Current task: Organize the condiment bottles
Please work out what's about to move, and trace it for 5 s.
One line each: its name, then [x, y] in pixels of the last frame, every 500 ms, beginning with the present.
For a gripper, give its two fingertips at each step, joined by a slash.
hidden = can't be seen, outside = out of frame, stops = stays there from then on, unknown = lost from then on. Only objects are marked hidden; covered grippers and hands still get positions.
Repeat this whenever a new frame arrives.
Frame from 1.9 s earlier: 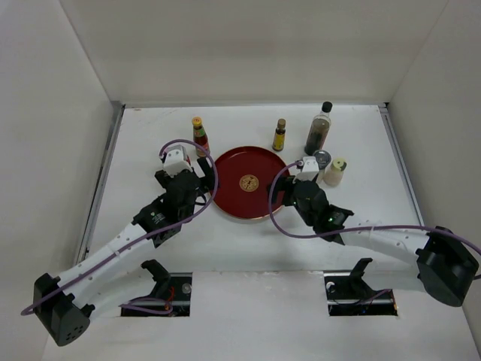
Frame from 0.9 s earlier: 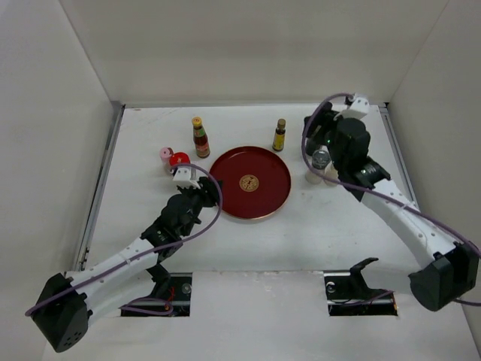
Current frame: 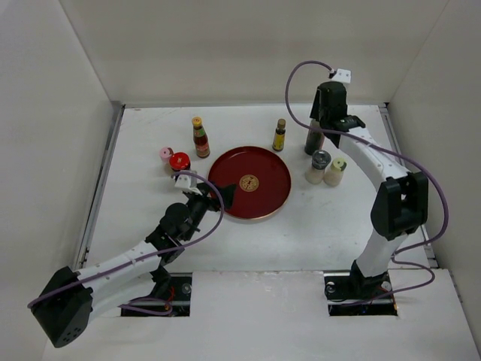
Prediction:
tall dark bottle with black cap: [318, 131] [326, 123] [288, 116] [250, 127] [242, 134] stops
small yellow-label bottle: [279, 135] [279, 135] [279, 135] [279, 135] [279, 135] hidden [279, 135] [279, 135] [279, 132] [261, 149] [262, 151]
robot's left gripper: [213, 181]/[234, 183] [211, 182]/[232, 184] [194, 179]/[216, 177] [188, 180]/[209, 176] [188, 180]/[209, 176] [188, 180]/[209, 176] [188, 181]/[210, 176] [188, 181]/[210, 176] [189, 181]/[210, 177] [188, 181]/[209, 176] [186, 177]/[207, 171]
robot's right gripper: [318, 108]/[328, 110] [328, 100]/[338, 101] [286, 80]/[298, 79] [243, 115]/[253, 113] [241, 118]/[250, 117] [235, 124]/[258, 121] [279, 112]/[296, 114] [277, 122]/[285, 122] [278, 116]/[286, 117] [258, 136]/[265, 136] [251, 140]/[271, 138]

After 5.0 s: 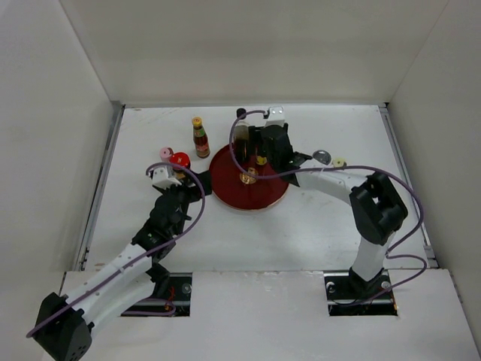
red sauce bottle with yellow cap: [201, 138] [201, 138] [201, 138] [201, 138] [200, 138] [215, 147] [229, 158] stops
robot's left gripper: [186, 176]/[207, 171] [182, 137]/[201, 129] [188, 131]/[206, 127] [190, 124]/[201, 123] [191, 124]/[200, 123] [195, 124]/[206, 123] [219, 142]/[229, 143] [219, 144]/[234, 144] [185, 148]/[212, 144] [169, 171]/[195, 165] [168, 169]/[192, 162]
robot's right gripper: [251, 141]/[271, 138] [274, 159]/[277, 159] [260, 176]/[277, 173] [259, 176]/[276, 174] [266, 174]/[283, 172] stops

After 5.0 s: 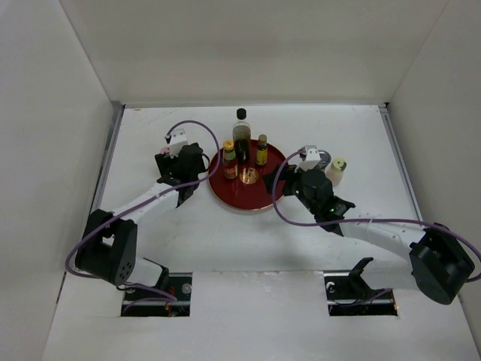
red-lidded jar: hidden hidden hidden [195, 182] [243, 178] hidden hidden [250, 167] stops
pink-capped shaker: [170, 161] hidden hidden [170, 161] [170, 161] [170, 161] [170, 161] hidden hidden hidden [195, 158]
robot's left gripper: [168, 168]/[191, 161] [171, 165]/[191, 158] [172, 164]/[189, 158] [180, 176]/[200, 173] [234, 167]/[254, 169] [241, 159]/[259, 161] [244, 152]/[268, 154] [172, 144]/[192, 137] [158, 153]/[178, 143] [162, 152]/[172, 148] [182, 149]/[193, 145]
robot's right gripper: [264, 175]/[285, 174] [266, 173]/[287, 172] [266, 173]/[287, 172] [267, 172]/[288, 171] [290, 165]/[298, 166] [293, 166]/[302, 168] [289, 165]/[305, 169] [294, 168]/[297, 168] [284, 172]/[296, 174] stops

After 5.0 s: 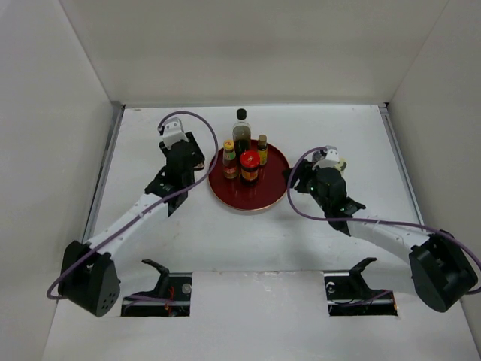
pink-capped shaker: [195, 158] [218, 174] [230, 186] stops
grey-lidded salt grinder: [318, 167] [318, 167] [318, 167] [318, 167] [318, 167] [318, 167] [280, 178] [267, 184] [275, 186] [267, 188] [265, 187]
robot's left gripper: [182, 149]/[193, 145] [212, 161]/[224, 160] [223, 176]/[235, 177] [213, 180]/[239, 180] [191, 179]/[216, 174] [187, 179]/[212, 172] stops
robot's right gripper: [283, 171]/[296, 173] [286, 166]/[299, 168] [296, 162]/[314, 167] [312, 152]/[336, 160] [309, 154]/[333, 158] [312, 156]/[330, 158] [273, 163]/[292, 162] [259, 175]/[280, 173] [298, 157]/[322, 163] [287, 166]/[310, 170] [325, 159]/[349, 168]

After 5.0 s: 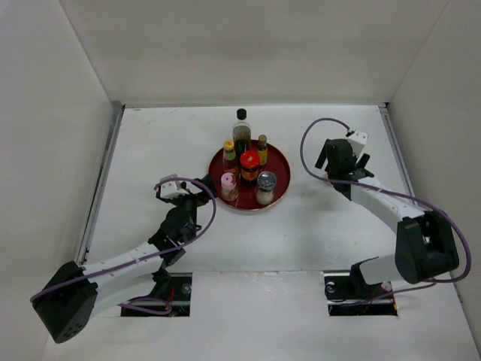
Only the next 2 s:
shaker with pale yellow cap: [335, 172] [318, 169] hidden [274, 164] [274, 164]
robot's right gripper: [326, 160]/[350, 169] [316, 161]/[329, 164] [275, 155]/[288, 155] [270, 155]/[294, 156] [306, 160]/[329, 168]

